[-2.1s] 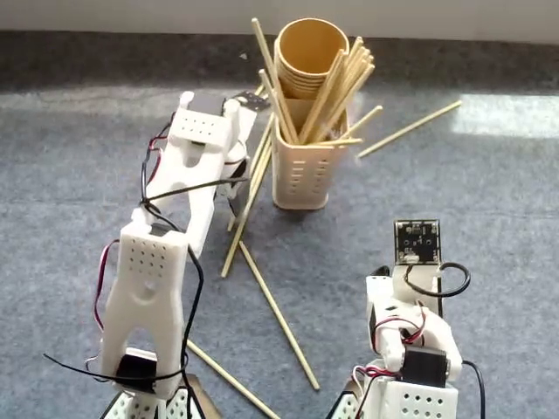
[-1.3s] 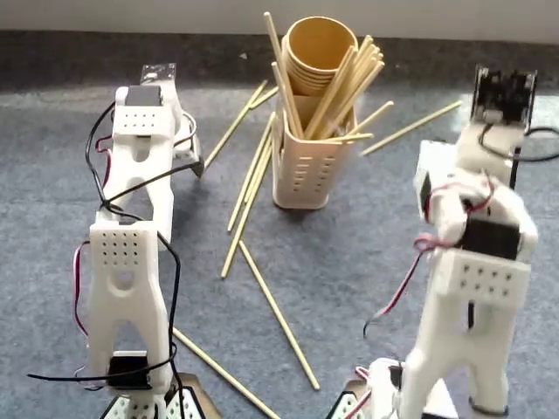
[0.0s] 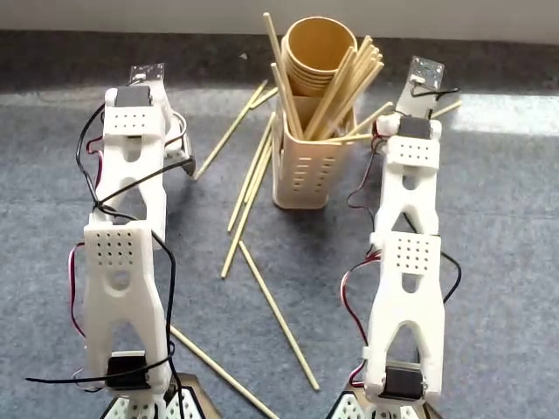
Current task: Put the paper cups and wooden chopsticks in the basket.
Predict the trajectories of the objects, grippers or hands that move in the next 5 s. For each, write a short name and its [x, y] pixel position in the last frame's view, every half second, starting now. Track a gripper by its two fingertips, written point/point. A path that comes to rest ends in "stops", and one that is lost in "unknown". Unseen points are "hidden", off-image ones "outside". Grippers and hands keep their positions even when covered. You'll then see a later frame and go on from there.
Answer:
wooden chopstick: [410, 129] [432, 168] [439, 174] [443, 177] [443, 177] [443, 177] [443, 176] hidden hidden hidden [437, 32]
right gripper: [397, 127]/[409, 132] [421, 168]/[430, 169] [432, 165]/[443, 168] [436, 171]/[452, 175] [429, 191]/[454, 197] [419, 196]/[448, 204] [407, 190]/[438, 201] [412, 179]/[427, 187] [441, 67]/[451, 70] [426, 9]/[439, 10] [425, 35]/[441, 40]

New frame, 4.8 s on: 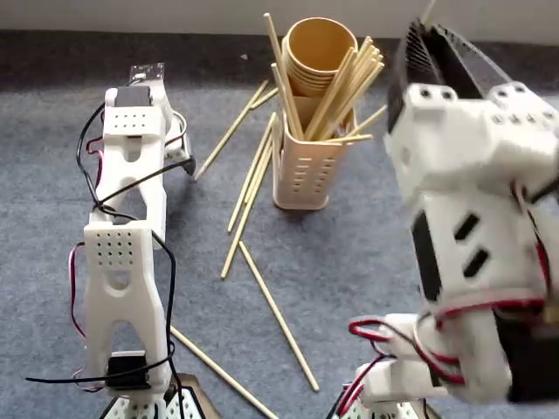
beige plastic basket: [312, 131] [312, 131] [312, 131] [312, 131] [314, 131] [312, 131] [312, 131] [311, 132] [311, 139] [322, 150] [348, 171]
stack of paper cups: [319, 58] [319, 58] [319, 58] [319, 58] [322, 58] [320, 58] [320, 58] [318, 58] [316, 64] [330, 77] [339, 102]
bundle of wooden chopsticks: [328, 108] [328, 108] [328, 108] [328, 108] [331, 108] [329, 108] [328, 108] [327, 110] [323, 120] [337, 134] [360, 163]
wooden chopstick: [425, 19] [454, 51] [423, 108] [343, 66] [332, 72] [322, 87] [320, 90] [323, 94] [325, 108] [340, 123] [358, 159]
right gripper: [417, 22]/[431, 26] [437, 56]/[455, 60] [386, 158]/[401, 162] [328, 89]/[341, 91] [320, 91]/[339, 91] [326, 99]/[367, 102] [337, 124]/[379, 126] [339, 120]/[368, 121] [343, 134]/[356, 134] [355, 148]/[365, 148] [380, 176]/[390, 175]

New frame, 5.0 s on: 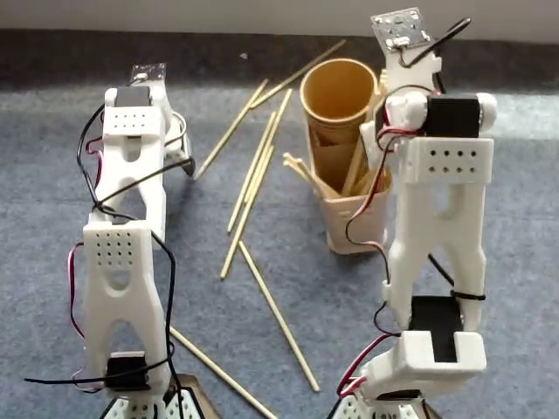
beige plastic basket: [348, 171] [369, 169] [380, 169] stops
stack of paper cups: [339, 102] [362, 99] [384, 101] stops
bundle of wooden chopsticks: [360, 163] [381, 157] [400, 153] stops
wooden chopstick: [358, 159] [376, 155] [384, 157] stops
wooden chopstick: [252, 172] [252, 172] [252, 172] [252, 172] [252, 172] [252, 172] [252, 172] [252, 172] [260, 116] [267, 59] [361, 34]
wooden chopstick: [267, 146] [267, 146] [267, 146] [267, 146] [267, 146] [267, 146] [267, 146] [267, 146] [279, 95] [291, 45] [384, 17]
wooden chopstick: [247, 212] [247, 212] [247, 212] [247, 212] [247, 212] [247, 212] [247, 212] [247, 212] [248, 152] [249, 92] hidden
left gripper: [161, 173]/[190, 175] [161, 173]/[190, 175] [161, 173]/[190, 175] [163, 173]/[193, 175] [171, 162]/[203, 167] [189, 160]/[222, 167] [212, 168]/[243, 177] [235, 177]/[265, 188] [242, 127]/[262, 135] [249, 77]/[260, 82] [352, 38]/[361, 44]
right gripper: [380, 176]/[390, 175] [402, 172]/[411, 171] [415, 138]/[436, 139] [474, 96]/[502, 100] [458, 162]/[479, 165] [418, 229]/[431, 231] [400, 249]/[411, 250] [382, 268]/[390, 269] stops

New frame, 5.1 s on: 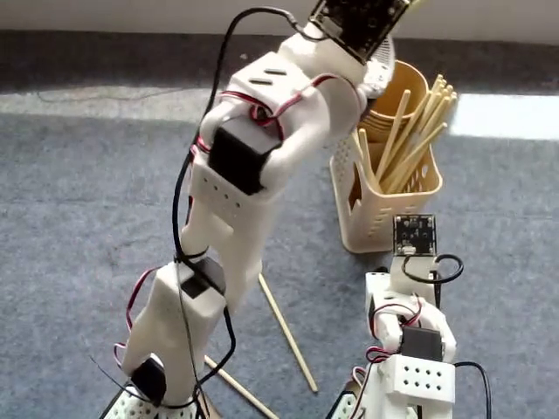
wooden chopstick: [384, 31] [421, 24] [431, 43] [441, 61] [452, 77] [453, 87] [441, 83] [426, 101] [410, 148] stops
wooden chopstick: [406, 13] [445, 9] [459, 25] [472, 41] [495, 113] [509, 164] [510, 175] stops
wooden chopstick: hidden [402, 48] [412, 69] [423, 91] [429, 108] [430, 115] [422, 118] [414, 134] [408, 150] stops
left gripper: [377, 31]/[387, 37] [441, 0]/[459, 3] [438, 33]/[452, 37] [434, 65]/[445, 71] [441, 81]/[451, 86] [443, 86]/[453, 91] [438, 68]/[450, 72] [429, 48]/[453, 53] [382, 35]/[427, 42] [224, 12]/[282, 14] [145, 74]/[191, 82]
right gripper: [382, 268]/[390, 269] [382, 268]/[390, 269] [380, 269]/[388, 270] [377, 270]/[386, 271] [377, 267]/[386, 268] [377, 265]/[386, 266] [377, 265]/[386, 266] [377, 265]/[386, 266] [385, 264]/[393, 265] [437, 247]/[446, 250] [530, 192]/[543, 199]

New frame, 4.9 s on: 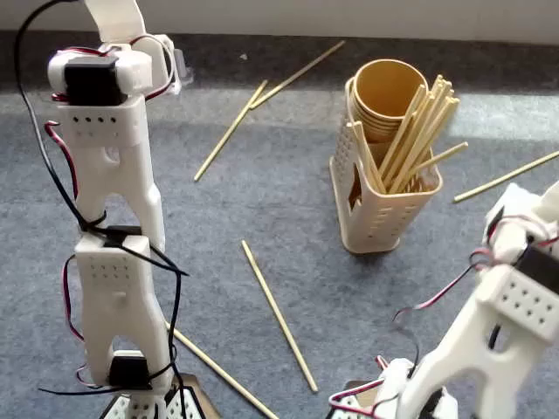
wooden chopstick: [510, 175] [509, 174] [506, 167] [506, 167] [506, 167] hidden hidden [496, 17] [474, 79] [454, 83] [445, 126]
left gripper: [140, 61]/[188, 70] [162, 113]/[201, 118] [174, 119]/[212, 125] [181, 127]/[217, 132] [183, 129]/[218, 134] [184, 129]/[219, 134] [186, 130]/[221, 135] [188, 130]/[224, 135] [194, 141]/[228, 146] stops
right gripper: [527, 196]/[538, 203] [534, 178]/[551, 186] [502, 171]/[515, 178] [490, 161]/[503, 169] [474, 178]/[486, 185] [485, 171]/[494, 176] [486, 101]/[498, 106] [487, 31]/[503, 35] [454, 110]/[468, 113] [427, 117]/[440, 119] [410, 123]/[449, 122]

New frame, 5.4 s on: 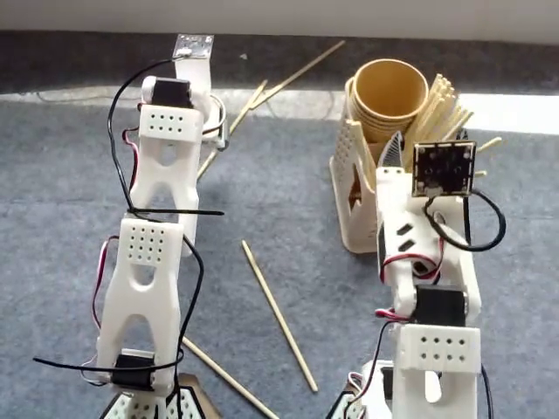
wooden chopstick: [441, 172] [432, 184] [431, 186] [433, 185] [433, 185] [433, 185] [437, 178] stops
wooden chopstick: [279, 315] [279, 315] [279, 315] [279, 315] [279, 315] [294, 303] [280, 215] [246, 98] [338, 58] [460, 66] [487, 75]
left gripper: [190, 144]/[223, 149] [178, 127]/[215, 135] [189, 149]/[224, 162] [209, 201]/[225, 229] [247, 256]/[239, 288] [270, 278]/[261, 294] [236, 208]/[235, 216] [207, 115]/[211, 122] [330, 60]/[337, 67] [458, 58]/[465, 65] [459, 89]/[466, 96]
right gripper: [398, 132]/[464, 129] [433, 174]/[482, 177] [430, 228]/[457, 232] [412, 261]/[424, 263] [408, 266]/[418, 268] [406, 269]/[416, 271] stops

